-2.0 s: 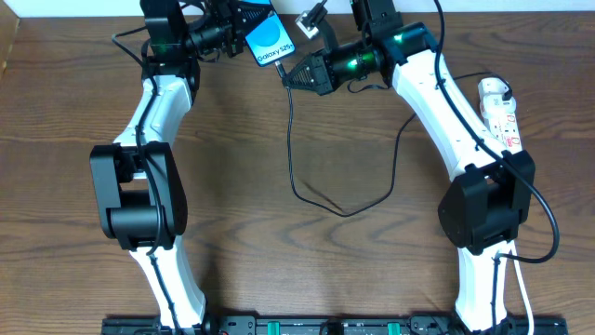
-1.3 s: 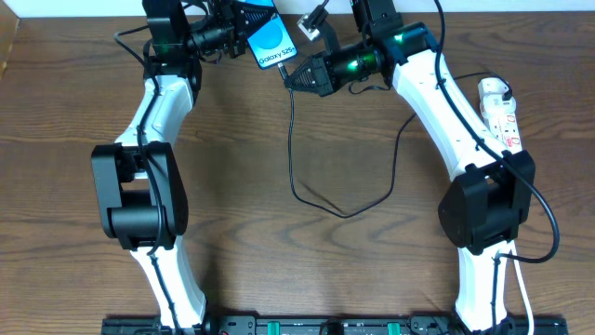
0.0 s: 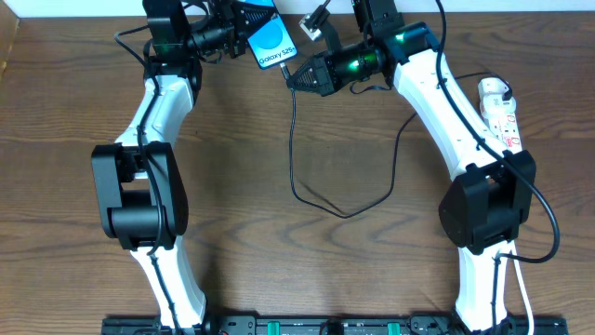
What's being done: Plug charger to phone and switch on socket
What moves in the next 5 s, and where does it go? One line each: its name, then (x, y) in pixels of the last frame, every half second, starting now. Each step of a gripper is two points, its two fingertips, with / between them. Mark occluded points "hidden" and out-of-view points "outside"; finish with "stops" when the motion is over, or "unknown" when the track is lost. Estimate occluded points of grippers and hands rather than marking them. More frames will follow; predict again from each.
robot's left gripper: (277, 15)/(277, 14) (277, 15)/(277, 14) (276, 14)/(276, 13) (279, 14)/(279, 13) (279, 13)/(279, 12) (277, 10)/(277, 10) (275, 10)/(275, 9) (273, 8)/(273, 7) (274, 8)/(274, 7) (280, 8)/(280, 8) (291, 15)/(291, 15)
robot's right gripper: (290, 83)/(290, 83) (290, 83)/(290, 83) (290, 82)/(290, 82) (290, 82)/(290, 82) (289, 80)/(289, 80) (287, 77)/(287, 77) (285, 75)/(285, 75) (283, 72)/(283, 72) (281, 69)/(281, 69) (282, 68)/(282, 68) (286, 76)/(288, 76)

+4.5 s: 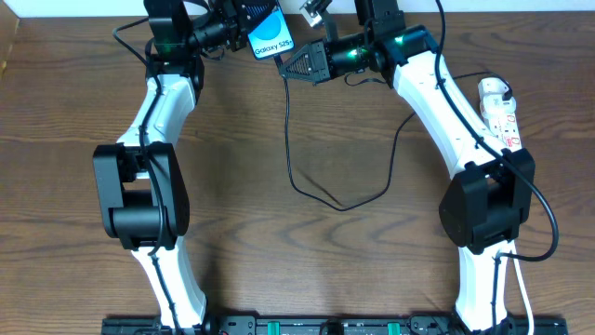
blue Galaxy smartphone: (266, 21) (273, 25) (276, 35) (276, 82) (290, 103) (295, 113) (298, 120) (299, 125) (297, 128) stops
black charger cable: (374, 198) (374, 198) (377, 198) (386, 196) (397, 208) (403, 211) (407, 212) (409, 212) stops
robot's left gripper: (280, 8)/(280, 8) (291, 15)/(291, 15) (293, 31)/(293, 31) (291, 85)/(292, 84) (306, 104)/(307, 104) (303, 112)/(304, 111) (311, 123)/(312, 123) (310, 127)/(313, 124) (307, 130)/(313, 126) (303, 134)/(317, 124) (293, 134)/(310, 124)
robot's right gripper: (282, 68)/(282, 68) (286, 76)/(288, 76) (319, 67)/(326, 68) (355, 72)/(366, 75) (356, 82)/(370, 83) (358, 82)/(372, 83) stops

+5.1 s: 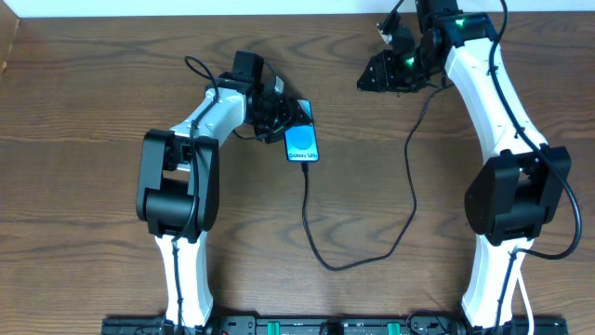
robot's left gripper: (292, 134)/(310, 124) (275, 130)/(292, 120) (232, 119)/(256, 111) (207, 77)/(244, 69) stops
robot's right gripper: (359, 86)/(373, 86) (360, 88)/(374, 89) (375, 88)/(386, 89) (476, 63)/(487, 67) (537, 94)/(546, 101) (535, 114)/(538, 116) (528, 115)/(528, 115) (532, 109)/(532, 109) (523, 112)/(523, 112) (512, 117)/(512, 117) (507, 113)/(507, 113)

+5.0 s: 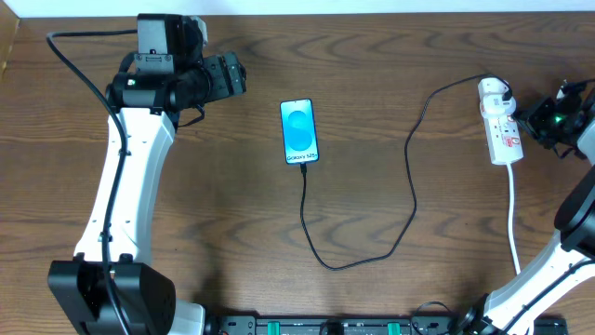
robot's right gripper: (507, 113)/(507, 113) (504, 114)/(504, 114) (503, 117)/(503, 117) (502, 120)/(502, 120) (518, 125)/(518, 125) (555, 87)/(556, 88) (427, 107)/(465, 105) (419, 116)/(460, 113) (432, 102)/(484, 95) (457, 143)/(512, 141) (448, 177)/(500, 174)

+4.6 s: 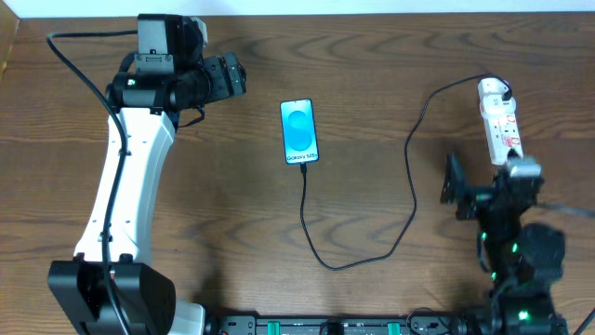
robot's left gripper: (205, 79)/(246, 70) (205, 79)/(246, 70) (205, 79)/(246, 70) (205, 79)/(246, 70) (205, 79)/(246, 70) (197, 86)/(239, 77) (191, 103)/(234, 98) (183, 151)/(227, 151) (181, 178)/(225, 180) (179, 192)/(222, 191) (171, 189)/(216, 188)
robot's right gripper: (455, 157)/(510, 154) (447, 179)/(498, 176) (436, 189)/(486, 184) stops

